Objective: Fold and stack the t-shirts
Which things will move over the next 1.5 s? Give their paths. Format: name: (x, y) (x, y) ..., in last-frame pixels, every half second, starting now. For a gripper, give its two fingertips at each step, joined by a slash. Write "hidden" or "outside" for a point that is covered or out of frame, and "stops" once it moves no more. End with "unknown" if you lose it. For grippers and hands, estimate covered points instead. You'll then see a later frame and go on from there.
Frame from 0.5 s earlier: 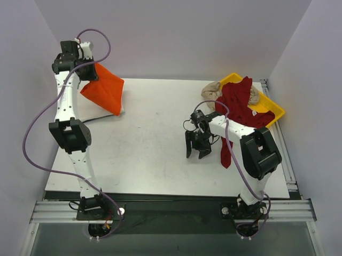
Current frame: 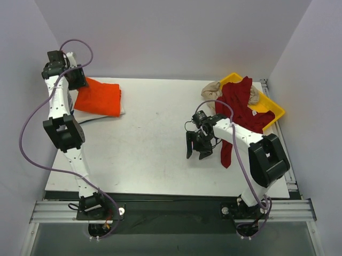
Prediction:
robot's left gripper: (81, 88)/(88, 86) (76, 99)/(91, 94) (108, 110)/(127, 110) (132, 133)/(150, 135)
robot's right gripper: (187, 158)/(199, 159) (189, 151)/(201, 153) (196, 143)/(209, 144) (199, 140)/(212, 141)

